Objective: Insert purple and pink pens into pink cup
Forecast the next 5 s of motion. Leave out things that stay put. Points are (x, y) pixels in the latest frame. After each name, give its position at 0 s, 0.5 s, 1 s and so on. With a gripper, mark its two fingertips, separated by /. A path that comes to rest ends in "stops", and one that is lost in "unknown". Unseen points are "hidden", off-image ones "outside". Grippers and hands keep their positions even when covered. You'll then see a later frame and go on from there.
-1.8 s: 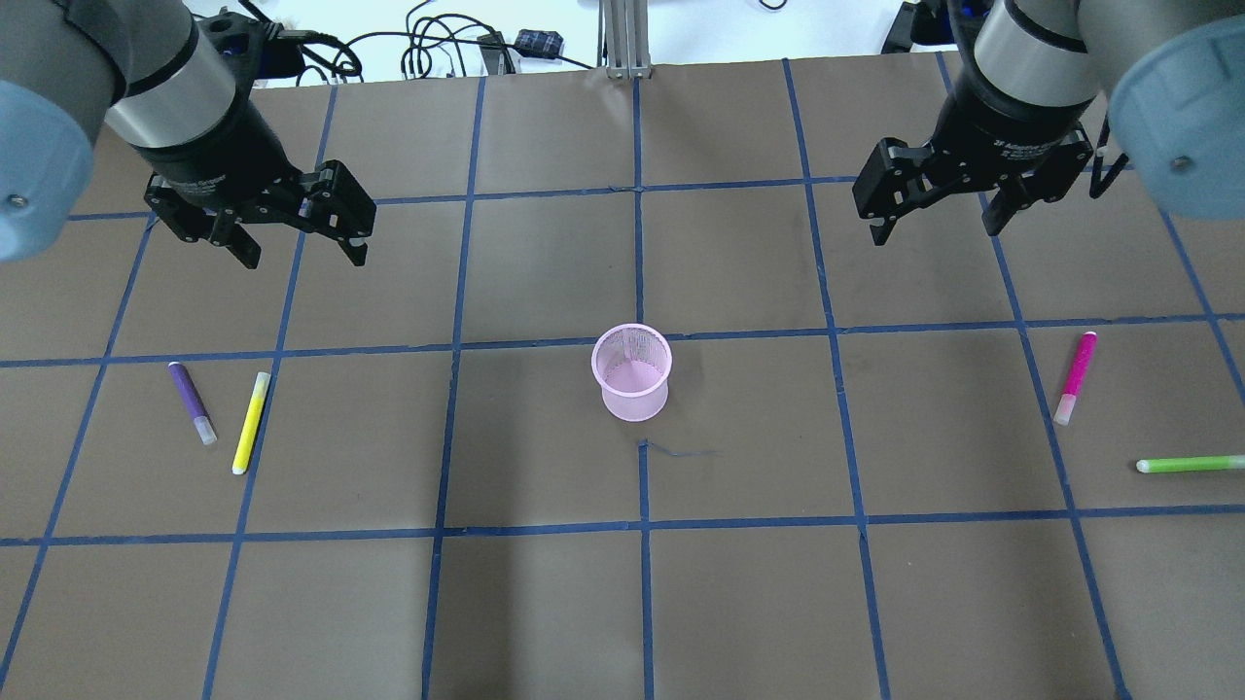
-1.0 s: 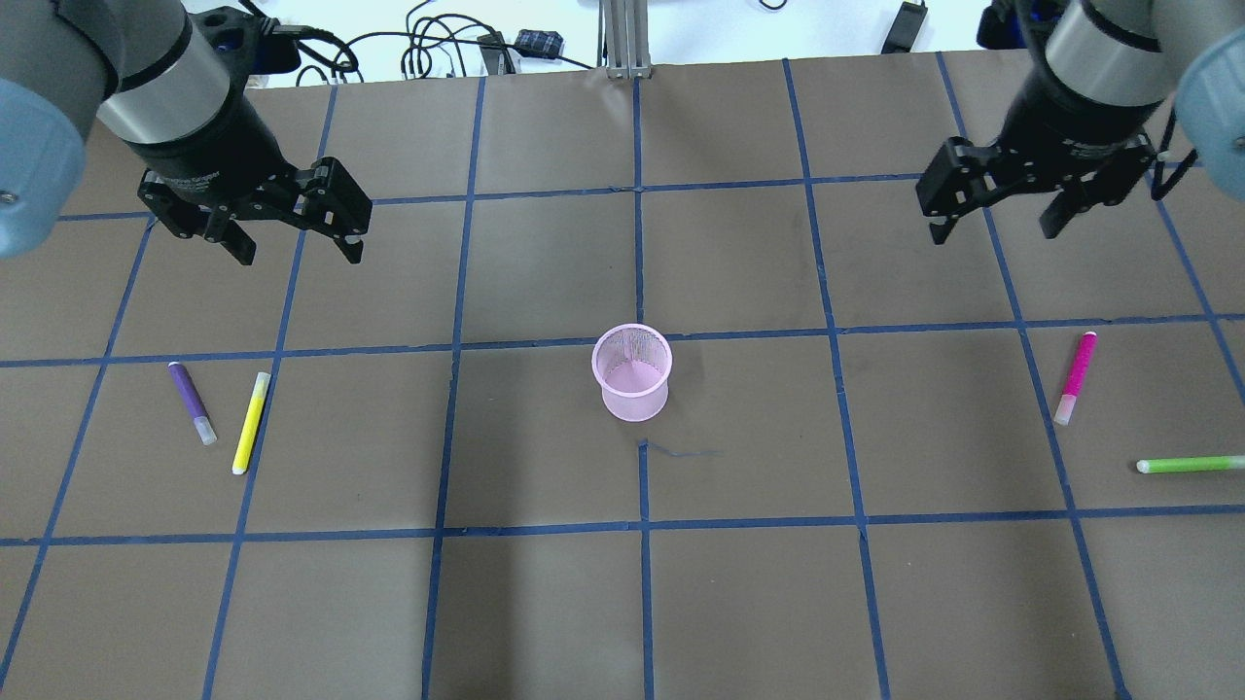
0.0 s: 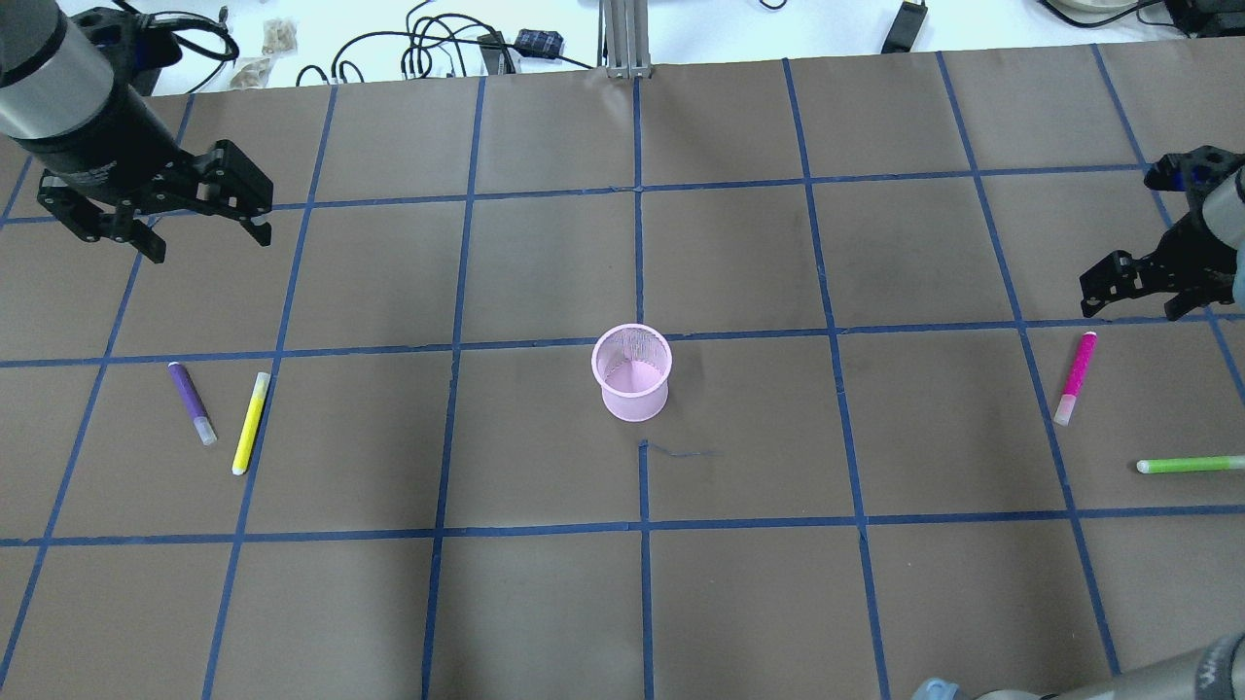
purple pen: (193, 402) (193, 402) (193, 402) (193, 402) (193, 402) (193, 402) (193, 402) (196, 401) (190, 392) (162, 366) (153, 358)
pink pen: (1076, 377) (1076, 377) (1082, 380) (1089, 384) (1095, 379) (1082, 332) (954, 279) (760, 295) (630, 307) hidden (638, 284)
robot's left gripper: (169, 256)/(266, 240) (40, 272)/(132, 243) (25, 321)/(104, 289) (84, 347)/(152, 312) (143, 349)/(204, 316) (160, 361)/(217, 329) (169, 376)/(216, 352) (170, 380)/(208, 361) (178, 370)/(191, 364) (143, 335)/(156, 329) (137, 330)/(150, 324)
robot's right gripper: (1088, 309)/(1167, 313) (1070, 333)/(1142, 340) (1065, 344)/(1123, 351) (1066, 347)/(1113, 353) (1083, 350)/(1097, 352) (1074, 299)/(1088, 300) (942, 239)/(958, 241) (748, 236)/(763, 239) (643, 251)/(659, 254) (621, 249)/(636, 252) (632, 257)/(648, 260)

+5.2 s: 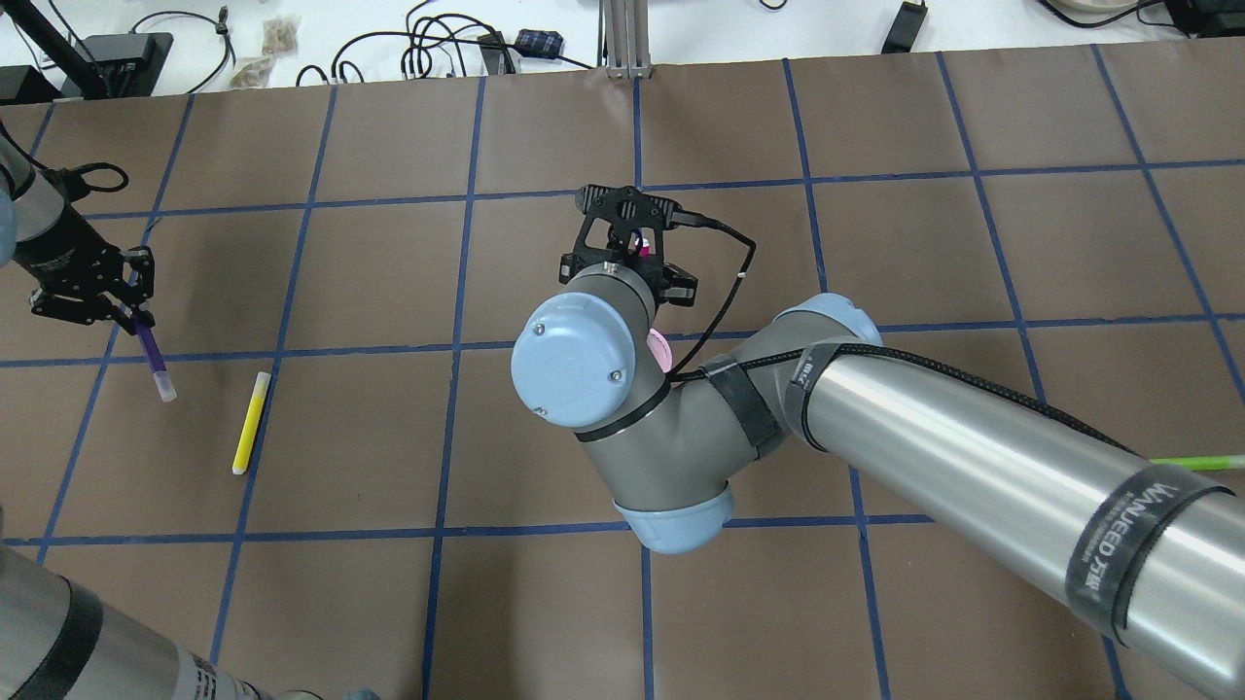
purple pen: (154, 358) (143, 324) (194, 260) (285, 221) (397, 216) (517, 247) (568, 270) hidden hidden hidden hidden
pink pen: (638, 284) (643, 303) hidden (636, 356) (636, 356) (636, 356) (636, 356) hidden hidden hidden hidden
robot's left gripper: (137, 329)/(151, 323) (127, 297)/(141, 292) (173, 215)/(188, 211) (257, 171)/(272, 166) (365, 161)/(380, 155) (486, 204)/(499, 196) (538, 232)/(551, 224) (562, 254)/(575, 246) (580, 281)/(592, 273) (592, 293)/(608, 283) (573, 298)/(640, 263)
robot's right gripper: (634, 259)/(650, 262) (642, 280)/(657, 283) (631, 278)/(661, 284) (611, 239)/(689, 255) (703, 202)/(787, 210) (826, 204)/(918, 201) (864, 222)/(966, 211) (874, 250)/(978, 237) stops

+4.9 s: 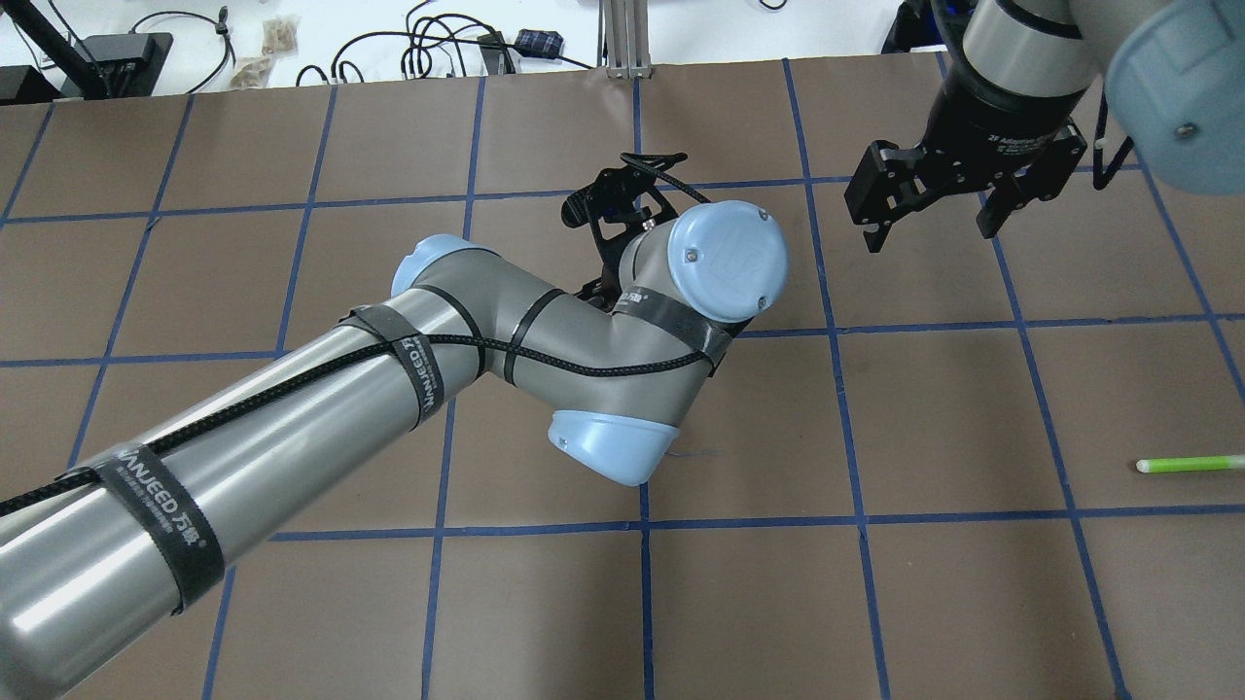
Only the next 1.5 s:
robot's left gripper: (577, 300)/(636, 268) (516, 258)/(594, 241) (415, 233)/(500, 234) (344, 223)/(433, 220)

